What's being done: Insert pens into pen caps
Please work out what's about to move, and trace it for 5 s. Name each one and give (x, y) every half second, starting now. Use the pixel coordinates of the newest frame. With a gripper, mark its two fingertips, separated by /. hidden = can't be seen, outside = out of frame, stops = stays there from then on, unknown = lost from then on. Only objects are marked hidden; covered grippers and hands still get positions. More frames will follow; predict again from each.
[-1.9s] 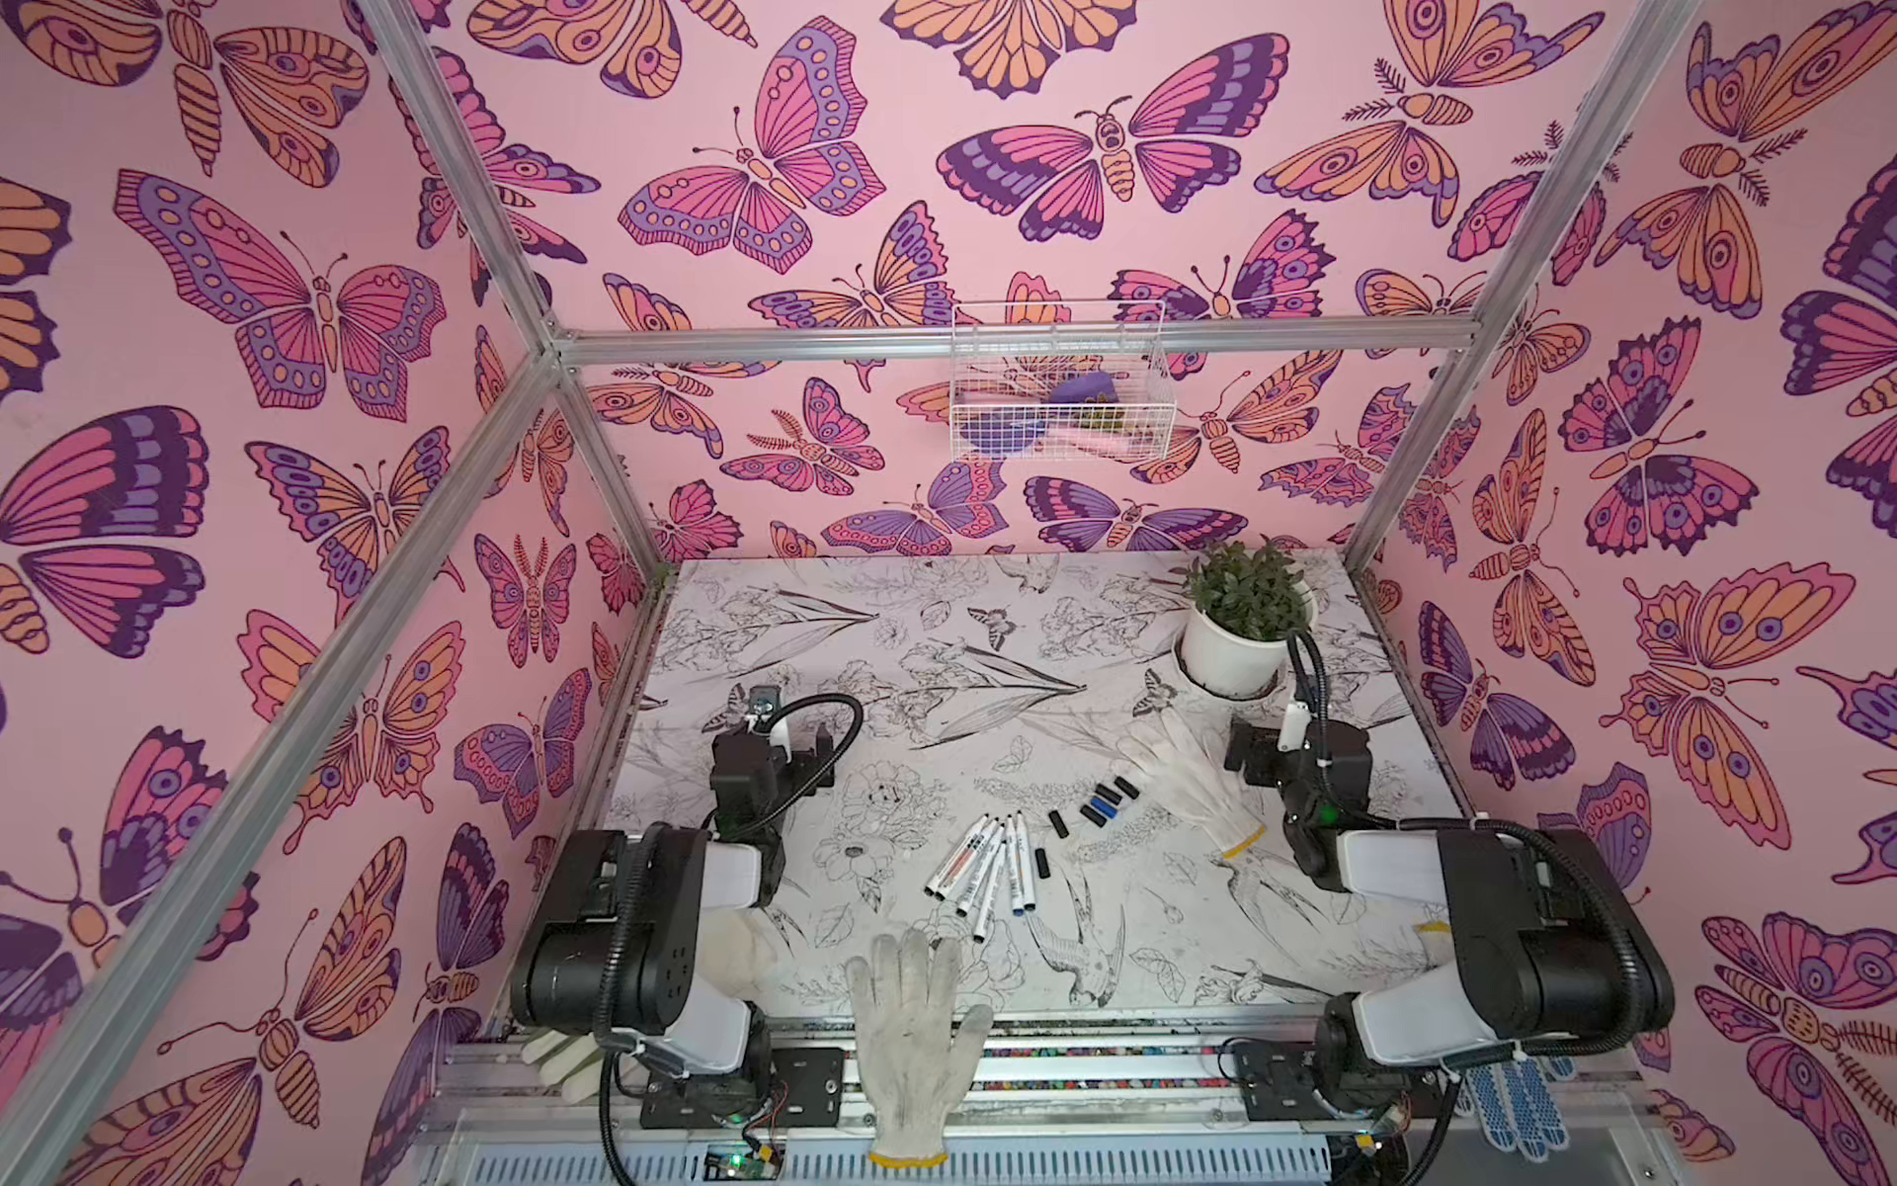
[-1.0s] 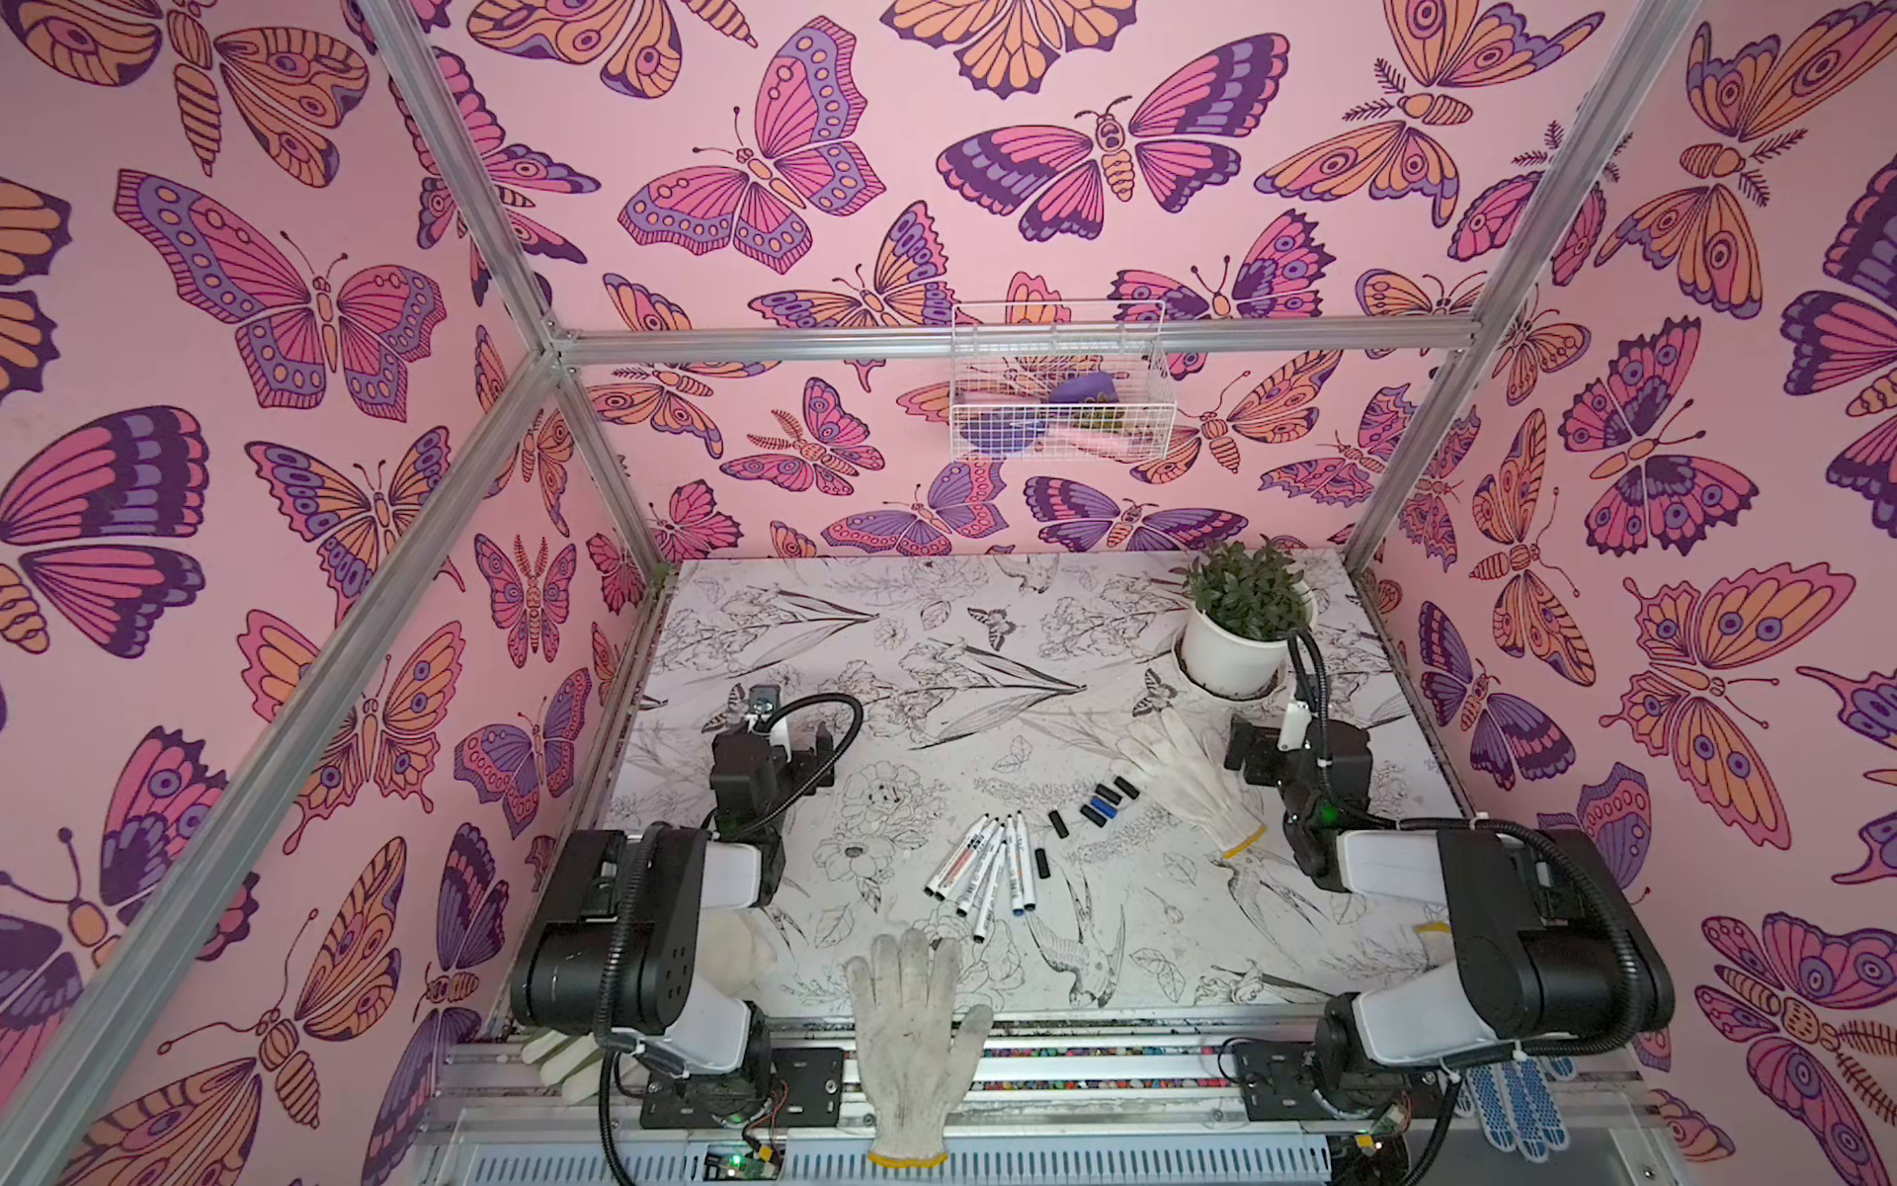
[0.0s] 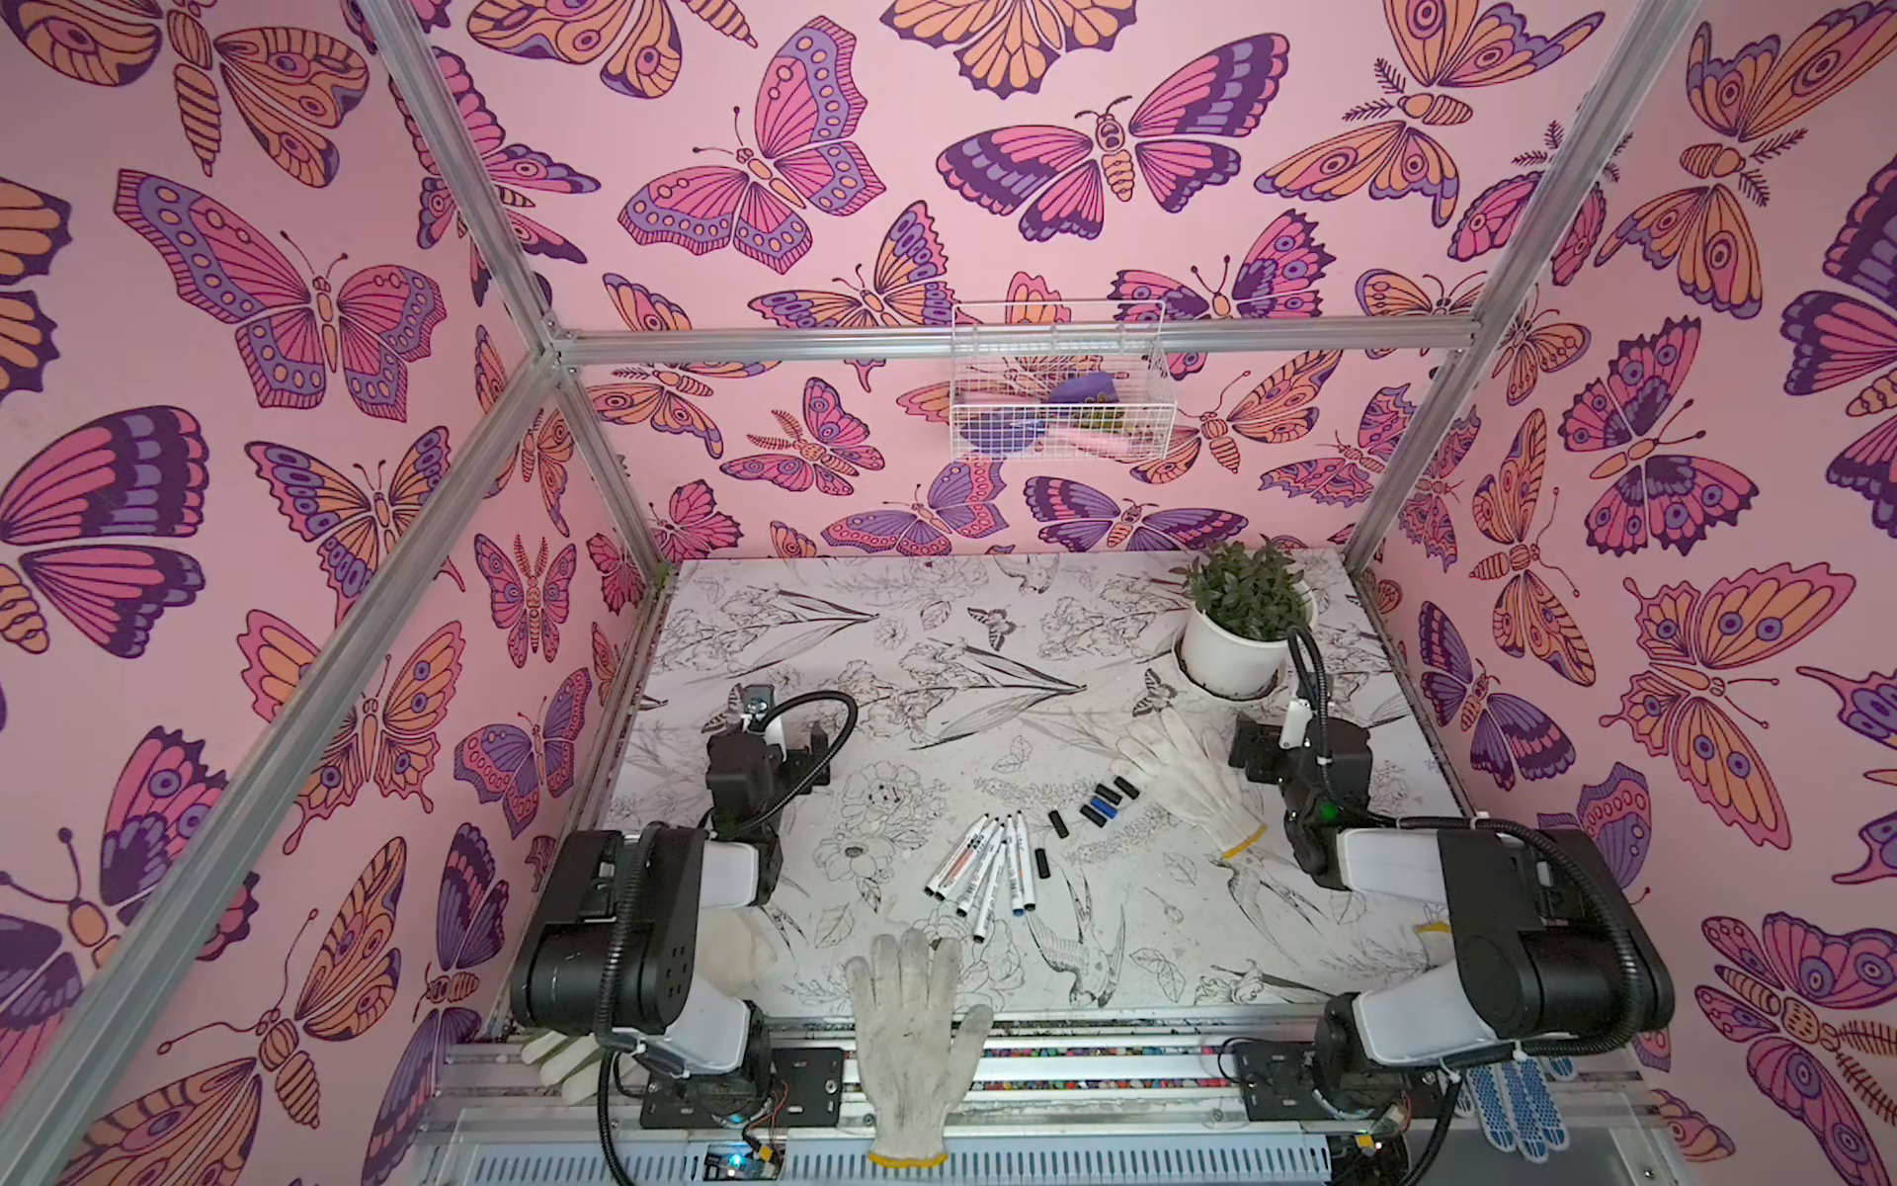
white marker pen: (957, 854) (957, 854) (957, 854) (957, 854) (957, 854) (957, 854) (954, 855) (943, 856) (954, 838) (1010, 772) (1047, 731)
left gripper: (809, 738)/(827, 738) (866, 778)/(885, 779) (923, 817)/(943, 820) (945, 872)/(972, 881) (943, 866)/(969, 875) (943, 857)/(966, 863) (941, 862)/(963, 868) (934, 867)/(952, 873) (945, 848)/(962, 854) (1001, 791)/(1017, 797) (1038, 755)/(1054, 760)
right gripper: (1233, 723)/(1230, 759) (1210, 715)/(1208, 753) (1186, 706)/(1186, 747) (1177, 703)/(1177, 744) (1177, 703)/(1177, 744) (1177, 703)/(1177, 744) (1177, 702)/(1177, 744) (1179, 700)/(1179, 744) (1160, 701)/(1163, 742) (1093, 706)/(1094, 730) (1051, 708)/(1052, 722)

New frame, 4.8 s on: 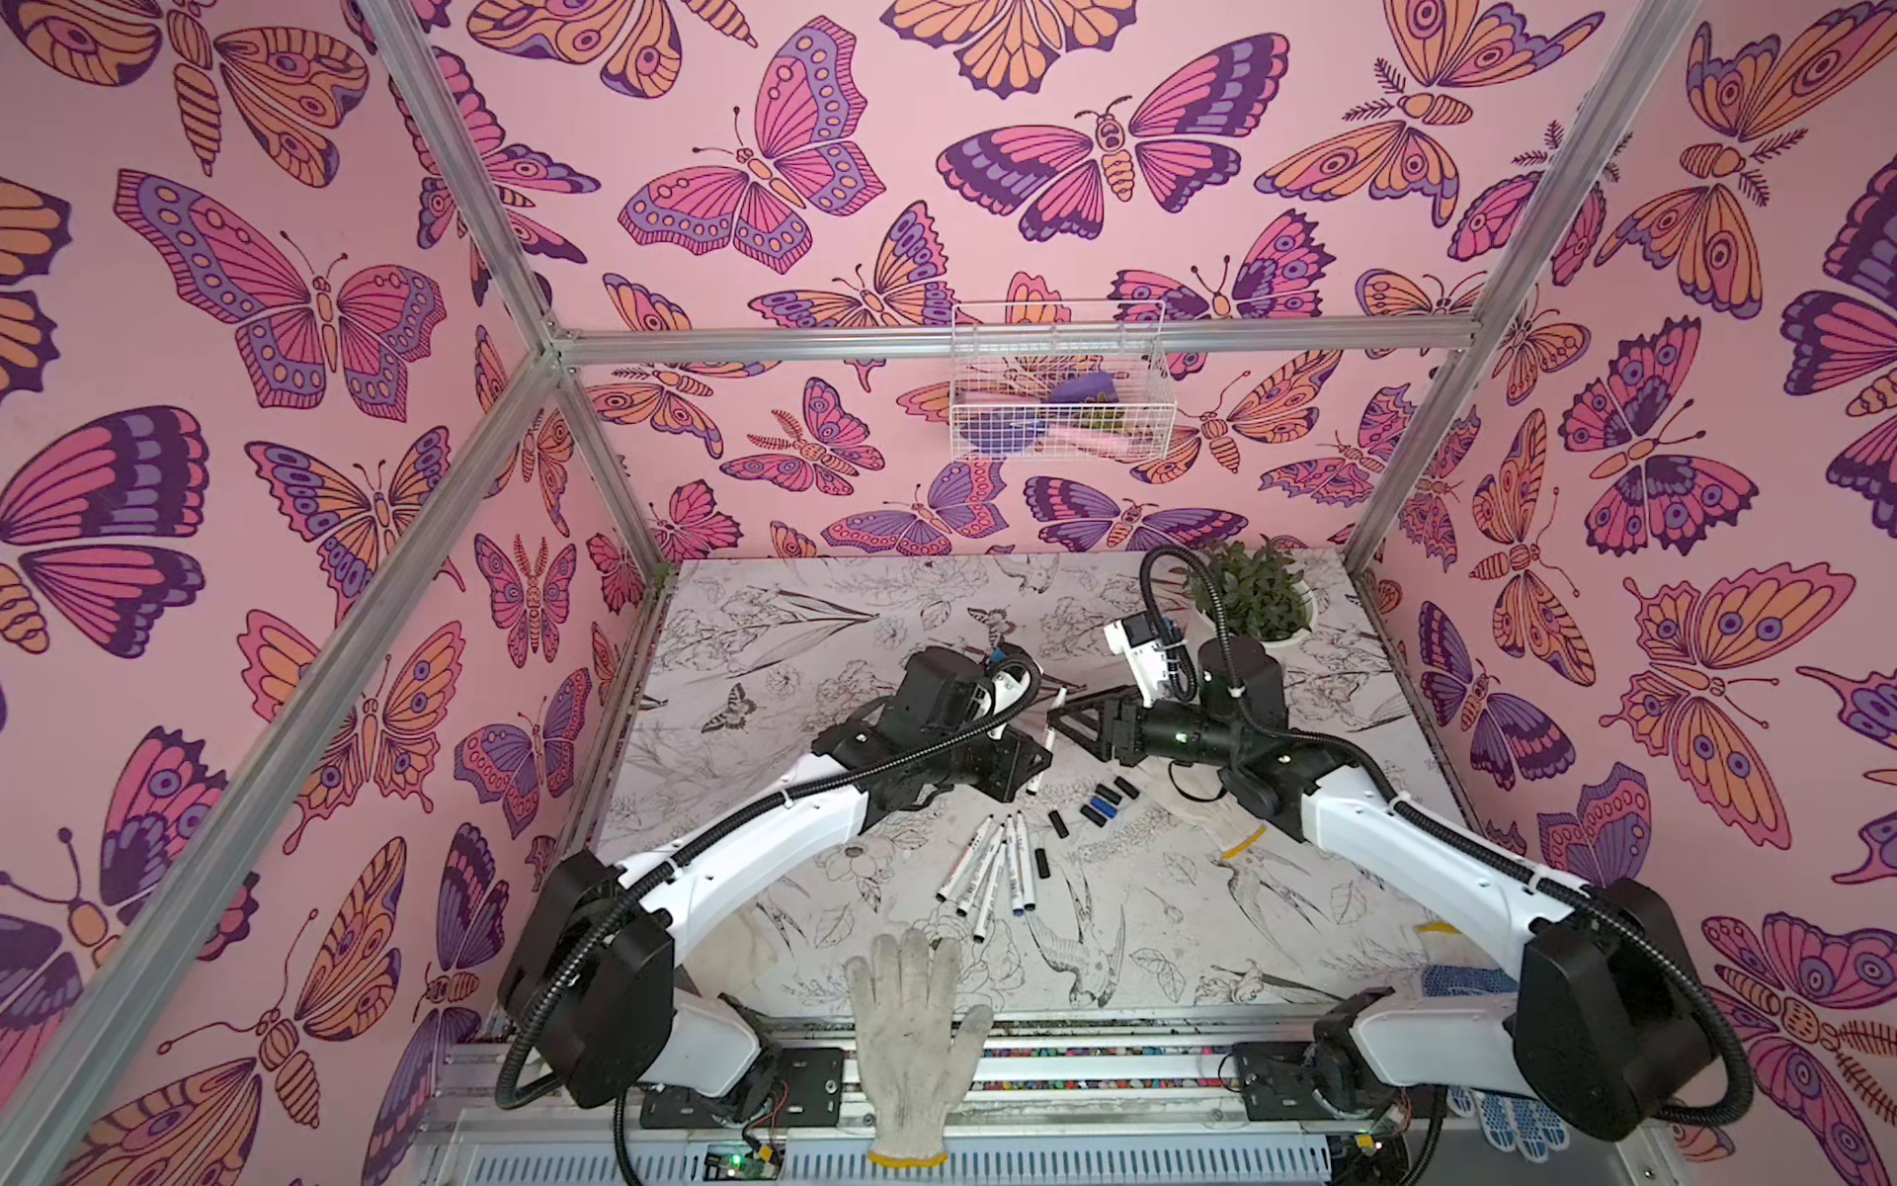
white marker pen: (1043, 732) (1052, 730) (1062, 723) (1069, 714) (1076, 706) (1043, 720) (1006, 731) (1003, 738) (1001, 743) (999, 747) (1014, 755)
left gripper: (1034, 756)/(1049, 762) (1043, 754)/(1060, 758) (1053, 749)/(1073, 754) (1061, 739)/(1083, 744) (1067, 729)/(1091, 732) (1037, 742)/(1055, 744) (1000, 752)/(1018, 752) (997, 758)/(1015, 758) (995, 764)/(1013, 764) (993, 768)/(1011, 768) (1005, 776)/(1024, 778)
right gripper: (1052, 709)/(1052, 723) (1050, 706)/(1052, 719) (1054, 699)/(1057, 711) (1063, 690)/(1066, 702) (1073, 682)/(1076, 694) (1109, 668)/(1110, 680) (1132, 729)/(1142, 741) (1118, 777)/(1136, 787) (1116, 783)/(1134, 793) (1118, 783)/(1132, 795) (1123, 746)/(1133, 760)

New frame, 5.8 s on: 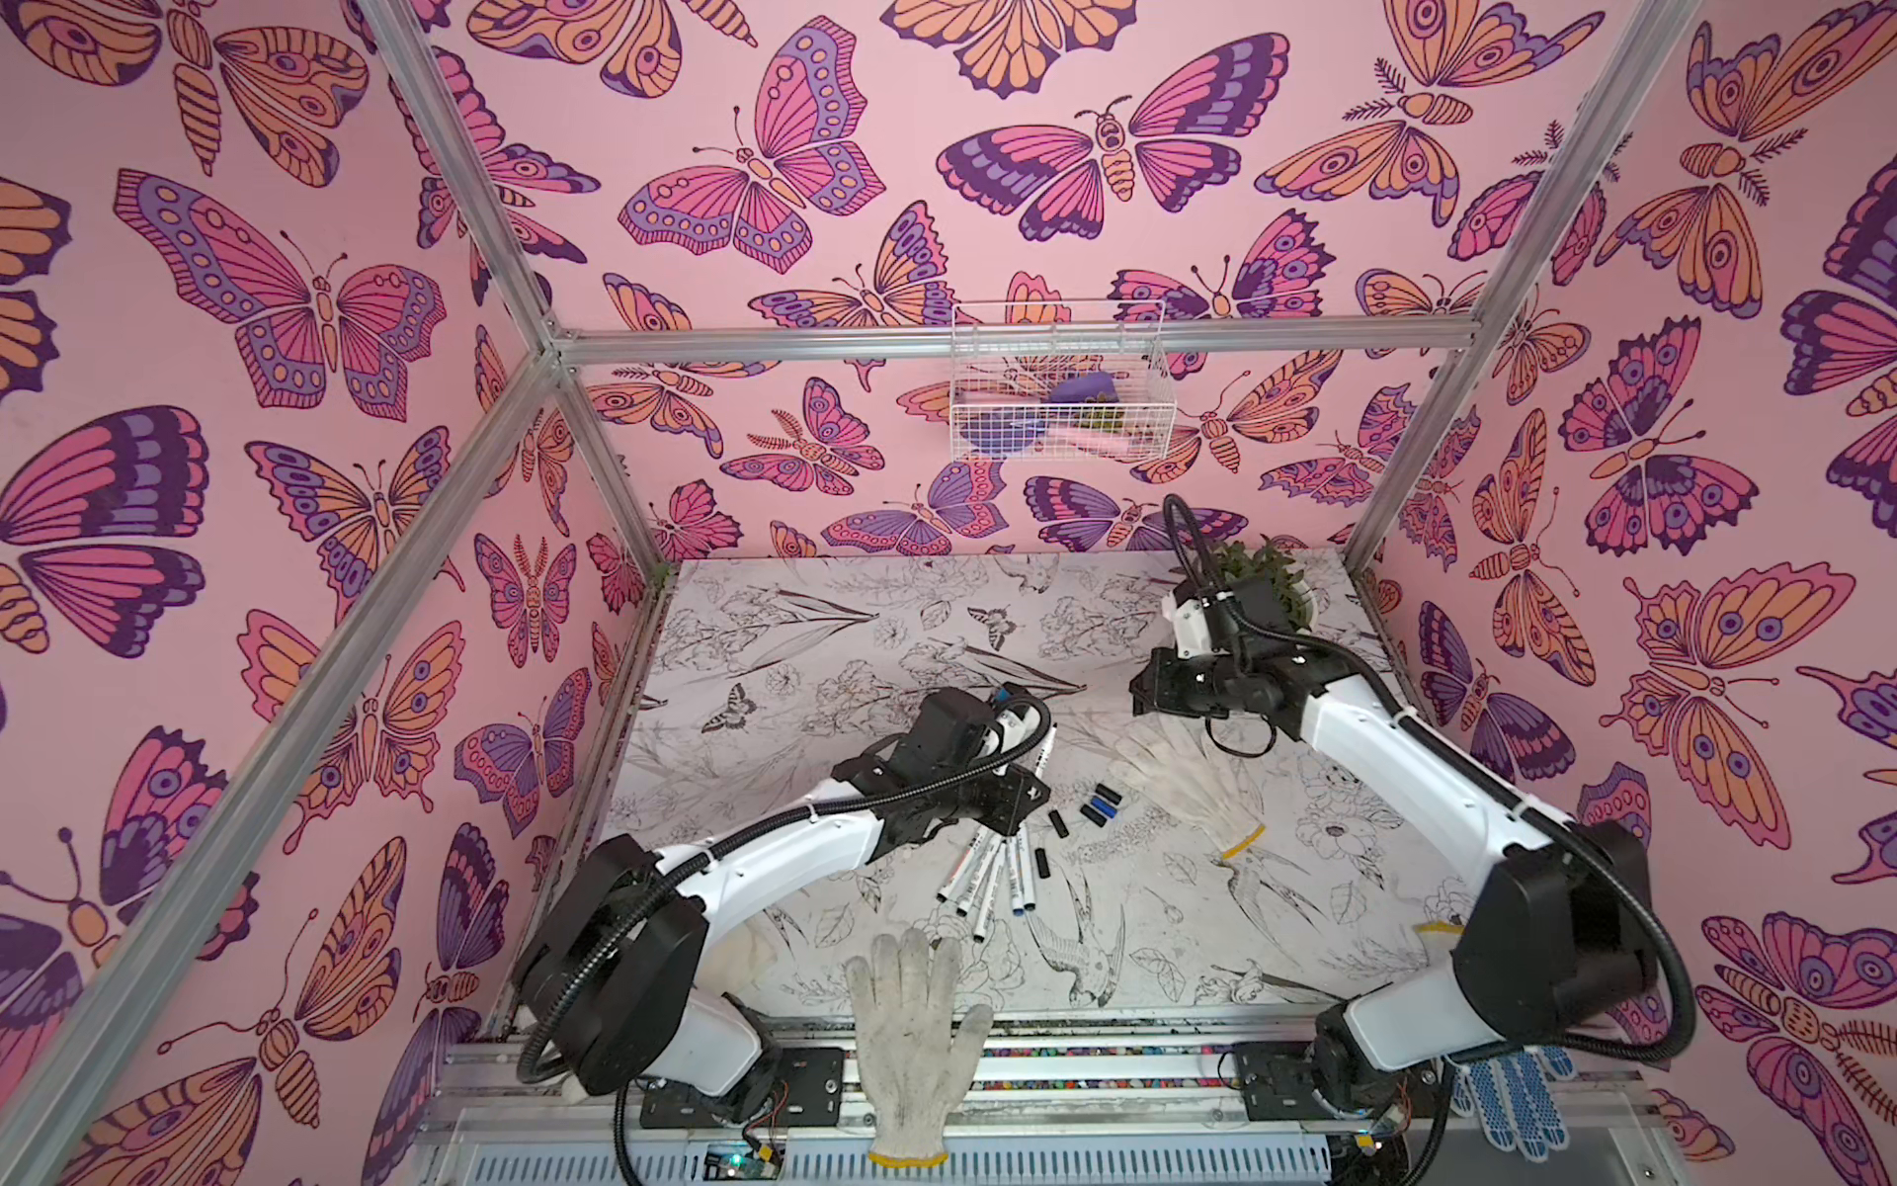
white marker pen: (1037, 768) (1076, 744) (1082, 732) (1090, 735) (1091, 735) (1095, 731) (1104, 720) stops
black pen cap: (1135, 703) (1114, 679) (1114, 667) (1109, 675) stops
left gripper: (1026, 789)/(1046, 795) (1067, 762)/(1088, 768) (1073, 753)/(1094, 759) (1078, 756)/(1099, 762) (1079, 756)/(1100, 762) (1086, 752)/(1104, 758) (1095, 744)/(1116, 750) (1102, 738)/(1124, 742) (1106, 736)/(1128, 739) (1106, 745)/(1127, 748) (1107, 753)/(1128, 758)
right gripper: (1132, 688)/(1135, 706) (1118, 661)/(1118, 676) (1118, 649)/(1118, 664) (1112, 658)/(1112, 673) (1111, 661)/(1111, 676) (1112, 664)/(1115, 679) (1118, 661)/(1118, 676) (1118, 656)/(1120, 671) (1118, 653)/(1119, 668) (1118, 662)/(1118, 677) (1118, 670)/(1119, 685)

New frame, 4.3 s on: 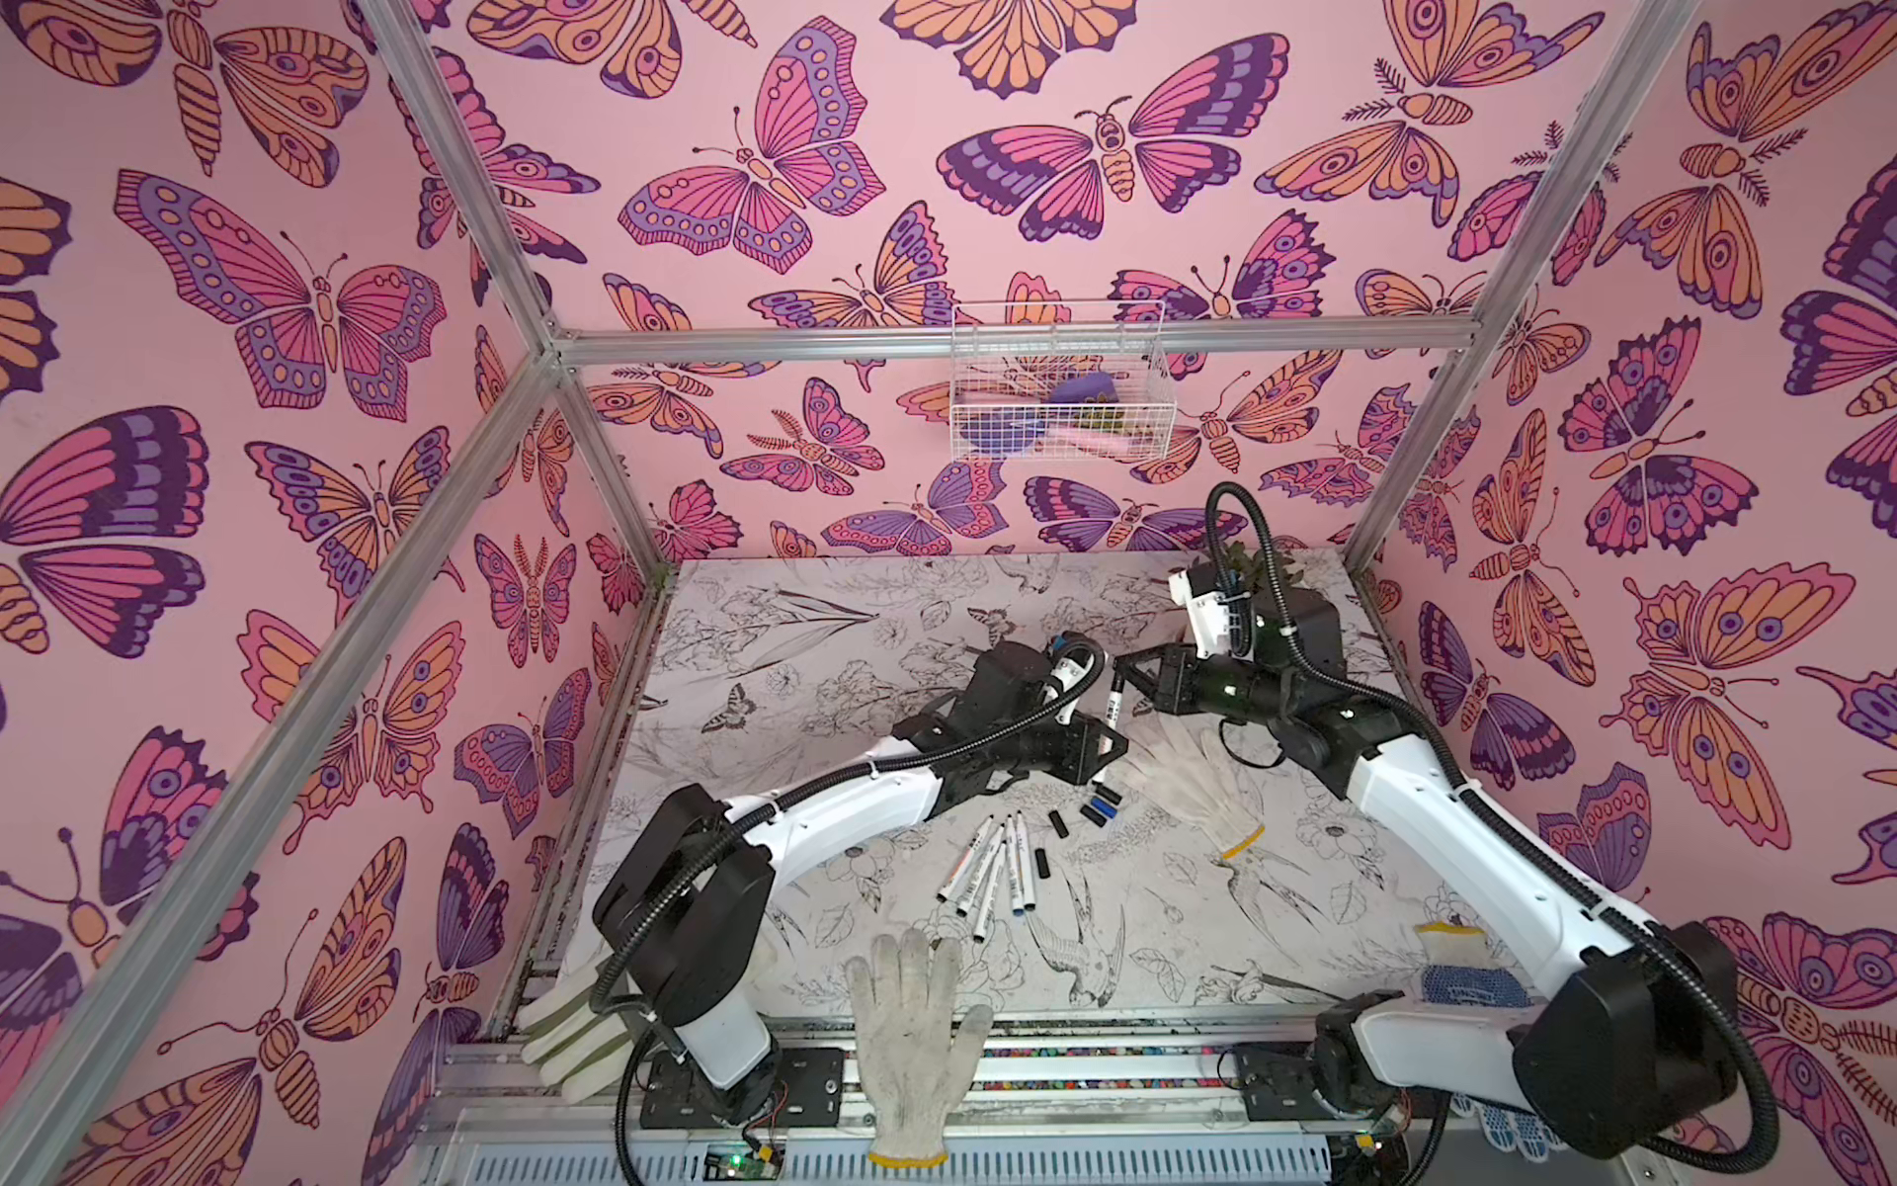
white marker pen: (1111, 718) (1113, 724) (1114, 730) (1114, 725) (1068, 720) (1021, 725) (995, 732) stops
black pen cap: (1118, 676) (1119, 683) (1120, 691) (1120, 688) (1072, 687) (1027, 693) (1005, 702) stops
left gripper: (1106, 741)/(1126, 744) (1107, 750)/(1128, 754) (1108, 759)/(1129, 764) (1109, 748)/(1129, 752) (1061, 737)/(1081, 738) (1011, 742)/(1032, 743) (981, 754)/(1004, 757) (955, 823)/(980, 830) (947, 875)/(974, 882) stops
right gripper: (1118, 658)/(1118, 673) (1118, 667)/(1119, 682) (1118, 676)/(1120, 690) (1107, 690)/(1108, 704) (1149, 681)/(1148, 694) (1184, 673)/(1182, 686) stops

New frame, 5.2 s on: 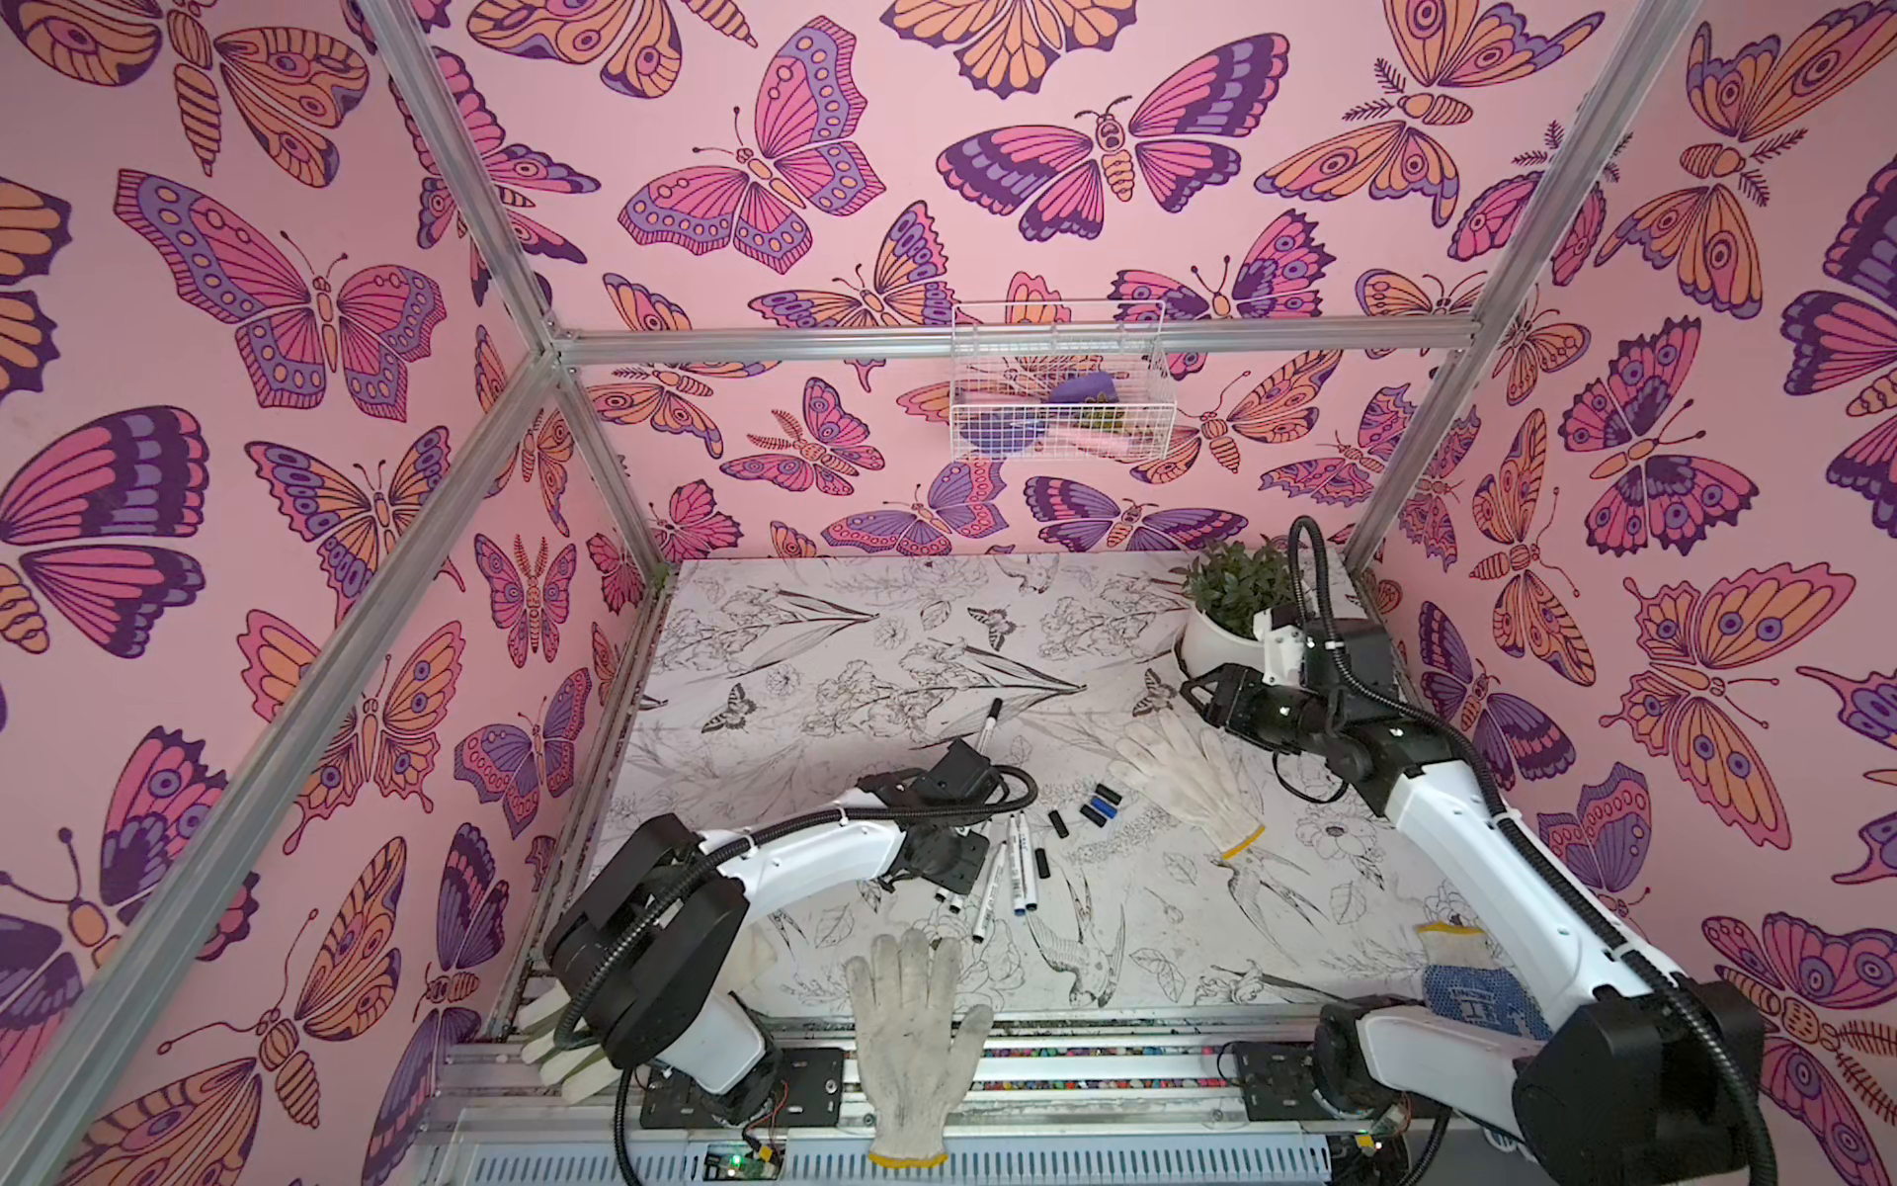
white marker pen: (966, 857) (966, 857) (993, 817) (1063, 724) (1092, 732) (1109, 732) (1112, 726) (1115, 723) (1118, 714) (1123, 712) (1059, 711)
left gripper: (943, 878)/(969, 884) (943, 883)/(967, 889) (976, 838)/(993, 843) (1049, 745)/(1066, 748) (1080, 750)/(1100, 753) (1094, 750)/(1112, 755) (1100, 741)/(1118, 747) (1103, 738)/(1121, 744) (1109, 738)/(1127, 744) (1114, 738)/(1132, 744) (1052, 738)/(1073, 740)
right gripper: (1189, 679)/(1186, 694) (1186, 681)/(1183, 696) (1162, 694)/(1160, 707) (1105, 720)/(1105, 732) (1094, 708)/(1094, 720) (1097, 700)/(1097, 712) (1097, 699)/(1097, 711) (1103, 693)/(1103, 705) (1112, 688)/(1112, 700) (1117, 685)/(1117, 700) (1108, 716)/(1109, 728)

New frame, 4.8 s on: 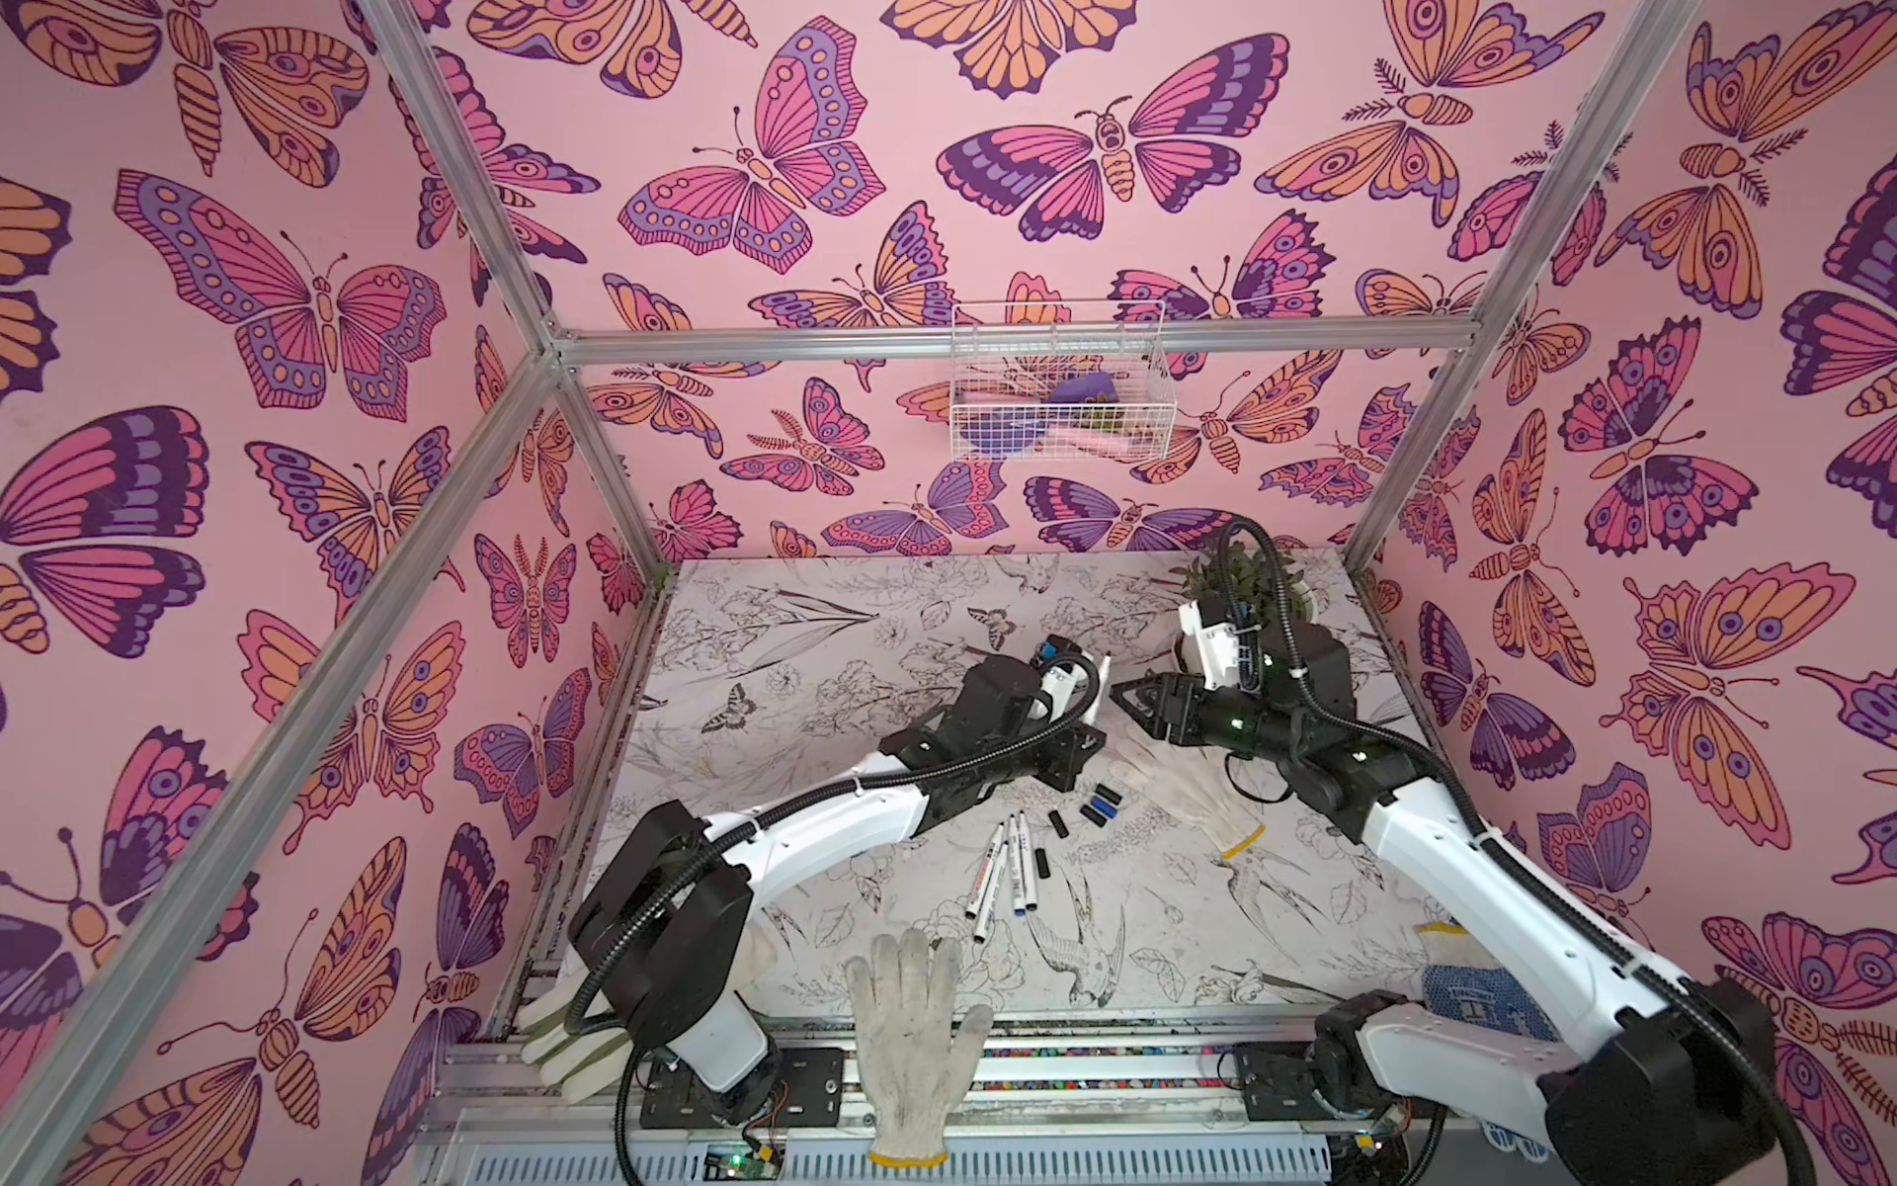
white marker pen: (1094, 706) (990, 720) (990, 720) (990, 720) (996, 723) (1026, 737) (1071, 750) (1087, 753) stops
blue pen cap: (1109, 795) (1109, 795) (1109, 795) (1109, 795) (1113, 783) (1135, 727) (1130, 692) stops
left gripper: (1085, 735)/(1106, 738) (987, 744)/(1008, 744) (987, 744)/(1008, 744) (987, 744)/(1008, 744) (992, 748)/(1013, 749) (1019, 766)/(1039, 771) (1060, 777)/(1081, 783) (1075, 782)/(1096, 788) stops
right gripper: (1111, 685)/(1111, 697) (1100, 777)/(1103, 792) (1100, 786)/(1114, 801) (1100, 790)/(1116, 802) (1105, 779)/(1118, 789) (1131, 716)/(1136, 730) (1127, 685)/(1128, 699) stops

